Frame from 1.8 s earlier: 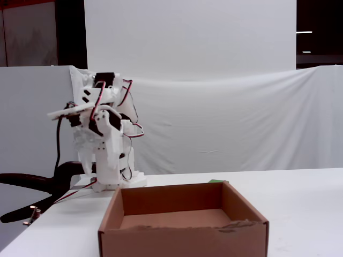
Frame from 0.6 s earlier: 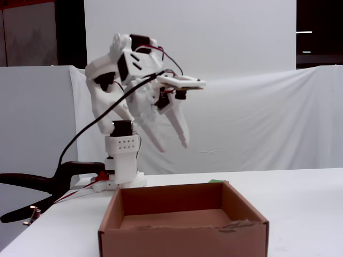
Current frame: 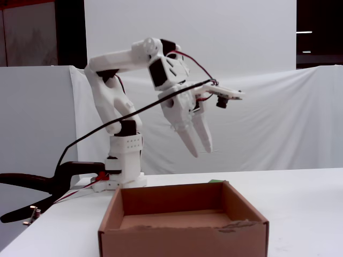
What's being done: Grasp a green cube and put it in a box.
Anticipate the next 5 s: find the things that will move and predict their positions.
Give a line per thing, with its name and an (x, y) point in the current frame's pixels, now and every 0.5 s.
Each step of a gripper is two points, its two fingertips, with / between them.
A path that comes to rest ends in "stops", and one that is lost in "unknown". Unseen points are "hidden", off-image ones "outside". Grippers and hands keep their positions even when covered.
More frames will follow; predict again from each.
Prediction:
green cube: (218, 191) (218, 191) (218, 191) (218, 191) (218, 191) (218, 191) (218, 192) (216, 183) (214, 174) (206, 164) (189, 155)
gripper: (204, 164)/(212, 161) (210, 184)/(216, 181) (219, 192)/(228, 188) (221, 195)/(232, 189) (225, 202)/(235, 196) (224, 206)/(234, 199) (224, 207)/(231, 203) (224, 206)/(227, 204) (218, 200)/(221, 198) (216, 169)/(220, 168) (194, 159)/(199, 157)

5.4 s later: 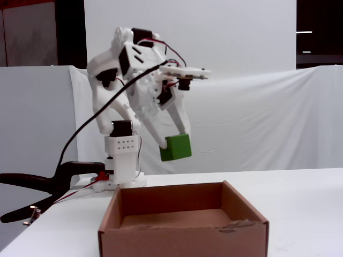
green cube: (175, 147) (158, 169) (150, 187) (154, 200) (157, 208) stops
gripper: (172, 156)/(178, 154) (144, 175)/(150, 173) (134, 202)/(141, 200) (138, 218)/(145, 217) (145, 227)/(152, 225) (147, 230)/(154, 228) (147, 233)/(160, 230) (133, 196)/(146, 194) (96, 179)/(107, 178) (88, 191)/(96, 191) (79, 195)/(87, 195)

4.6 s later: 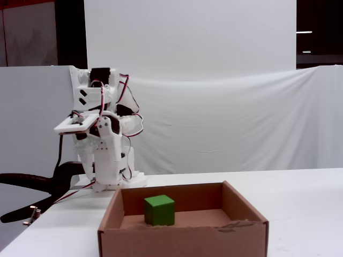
gripper: (86, 192)/(94, 192) (77, 198)/(86, 198) (79, 213)/(88, 214) stops

